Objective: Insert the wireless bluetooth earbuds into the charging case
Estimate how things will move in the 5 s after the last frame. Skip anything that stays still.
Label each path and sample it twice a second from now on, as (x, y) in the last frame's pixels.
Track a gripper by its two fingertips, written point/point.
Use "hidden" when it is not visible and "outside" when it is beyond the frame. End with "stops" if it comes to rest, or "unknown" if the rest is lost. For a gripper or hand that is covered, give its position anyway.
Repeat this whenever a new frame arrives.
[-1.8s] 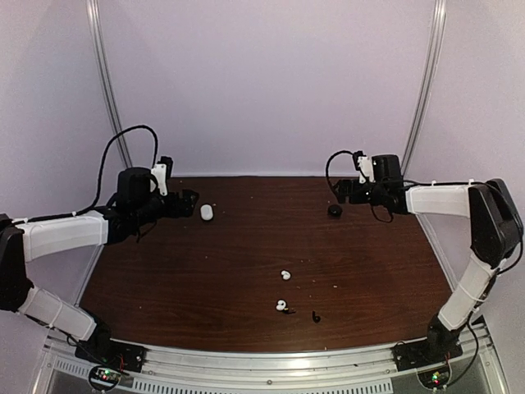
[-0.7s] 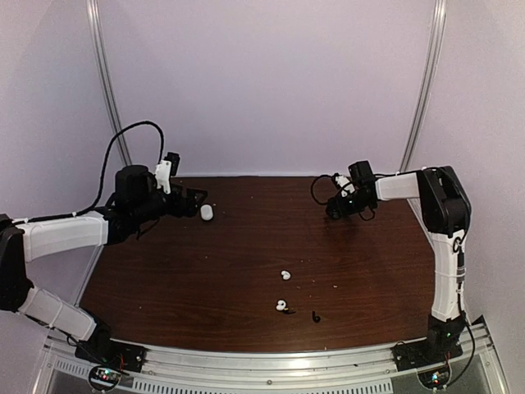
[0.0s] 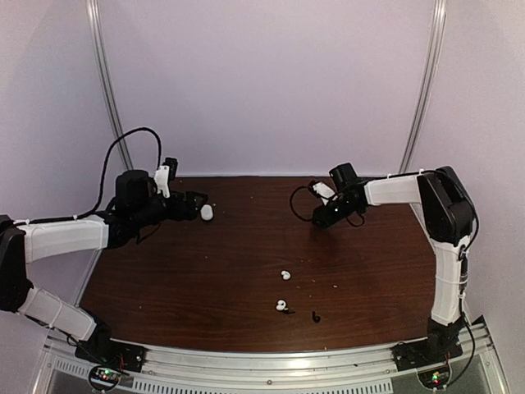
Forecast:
black charging case: (318, 218) (272, 238) hidden hidden hidden hidden (285, 272) (280, 276) (271, 288) (269, 292) (269, 294)
left gripper: (208, 196)/(199, 213) (217, 225)/(211, 234) (229, 265)/(228, 270) (249, 282)/(245, 289) (263, 285)/(254, 296) (263, 285)/(253, 299) (243, 246)/(242, 270) (232, 244)/(235, 280) (250, 267)/(244, 301) (263, 277)/(254, 307) (271, 286)/(264, 306)
right gripper: (314, 213)/(318, 224) (266, 247)/(270, 259) (264, 277)/(267, 291) (261, 281)/(266, 297) (258, 283)/(262, 299) (256, 286)/(262, 301) (274, 272)/(276, 286) (278, 270)/(279, 284) (270, 282)/(272, 295) (269, 286)/(271, 298) (270, 288)/(272, 299)

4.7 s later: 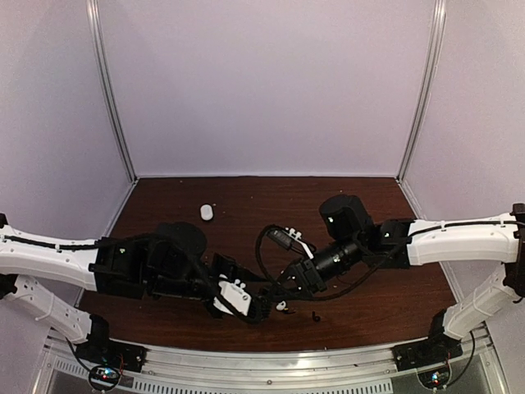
black charging case: (268, 294) (269, 293) (264, 266) (262, 245) (261, 242) (261, 241) (259, 237) (262, 231) (266, 227) (265, 232) (266, 234)
left gripper: (268, 281)/(259, 310) (274, 288)/(267, 301) (267, 262)/(264, 273) (263, 240)/(262, 252) (261, 238)/(261, 250) (260, 237)/(259, 250) (258, 235)/(257, 249) (245, 228)/(248, 250) (241, 229)/(248, 257) (242, 219)/(253, 251) (256, 224)/(268, 260)
right gripper: (269, 288)/(271, 299) (271, 286)/(273, 298) (285, 245)/(288, 263) (294, 209)/(297, 234) (282, 219)/(284, 240) (268, 232)/(270, 248) (265, 232)/(267, 246) (270, 224)/(272, 234) (272, 222)/(275, 229) (272, 226)/(274, 232) (272, 227)/(273, 234)

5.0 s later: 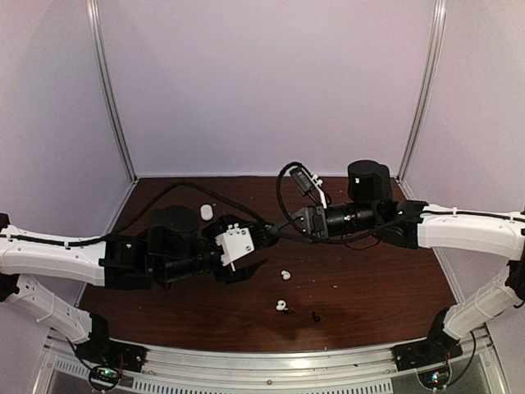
black charging case: (266, 234) hidden hidden (244, 227) (238, 259) (235, 266) (236, 272) (237, 277) (238, 280) (243, 263) (255, 255)
left gripper: (256, 224)/(267, 260) (264, 222)/(276, 251) (264, 219)/(273, 245) (251, 217)/(251, 244) (252, 255)/(233, 277) (250, 264)/(228, 285) (250, 269)/(230, 290) (251, 272)/(229, 294) (253, 275)/(229, 296) (250, 244)/(233, 277) (245, 237)/(242, 273)
right gripper: (272, 227)/(273, 234) (272, 227)/(274, 235) (278, 221)/(280, 233) (300, 201)/(301, 229) (270, 228)/(275, 265) (241, 254)/(249, 289) (238, 260)/(244, 288) (236, 268)/(240, 284) (238, 273)/(241, 286) (245, 257)/(247, 270) (255, 249)/(257, 262)

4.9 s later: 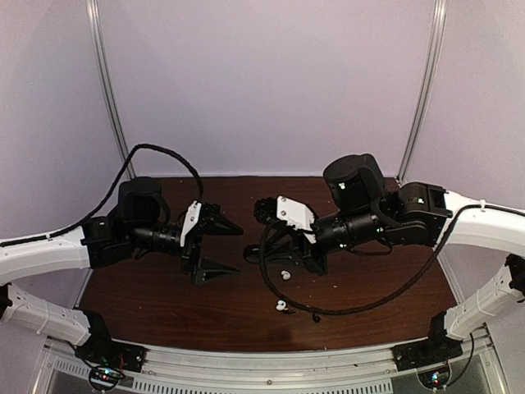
black charging case: (255, 254) (253, 260) (253, 261) (252, 259) (250, 261) (243, 256) (240, 249) stops
left gripper: (244, 232)/(240, 271) (253, 252)/(250, 275) (257, 254)/(253, 270) (256, 253)/(253, 268) (255, 257)/(253, 271) (247, 251)/(247, 265) (242, 245)/(244, 260) (243, 243)/(245, 258) stops
right gripper: (255, 247)/(257, 260) (255, 254)/(256, 268) (255, 255)/(256, 269) (254, 252)/(256, 267) (257, 244)/(255, 265) (264, 226)/(261, 245) (266, 215)/(262, 245) (246, 224)/(246, 249) (242, 232)/(244, 250) stops

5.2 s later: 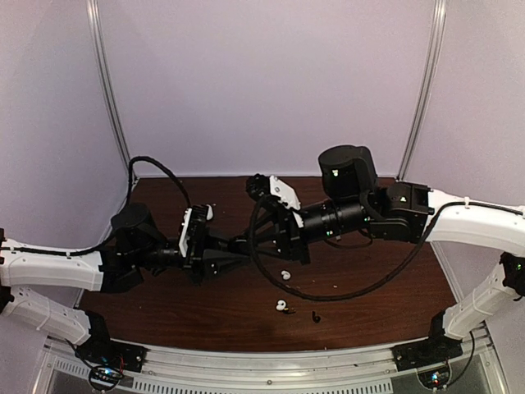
black charging case: (241, 245) (241, 246) (243, 243) (242, 244) (233, 247) (227, 244) (224, 243) stops
left gripper: (245, 245)/(249, 259) (244, 245)/(248, 260) (245, 245)/(249, 259) (245, 247)/(248, 262) (238, 250)/(241, 263) (231, 248)/(235, 261) (229, 247)/(233, 260) stops
right gripper: (242, 236)/(244, 250) (242, 230)/(244, 250) (248, 215)/(250, 234) (261, 207)/(255, 222) (299, 229)/(291, 244) (304, 280)/(295, 293) (299, 302)/(297, 313) (309, 309)/(314, 319) (312, 312)/(317, 319) (302, 294)/(307, 302) (293, 278)/(300, 286)

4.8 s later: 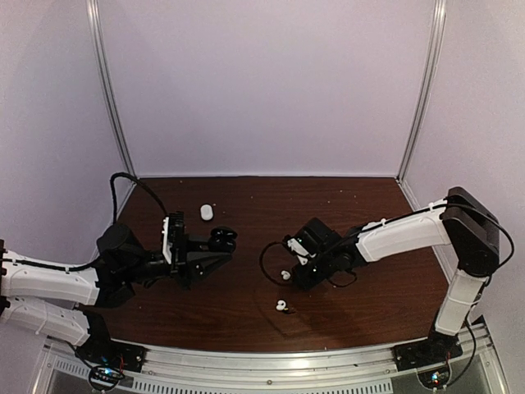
right gripper: (293, 280)/(299, 287) (294, 275)/(301, 283) (298, 283)/(304, 290) (302, 274)/(308, 281) (299, 266)/(307, 274) (296, 261)/(304, 270) (295, 269)/(303, 279) (297, 273)/(304, 282) (300, 277)/(306, 285) stops

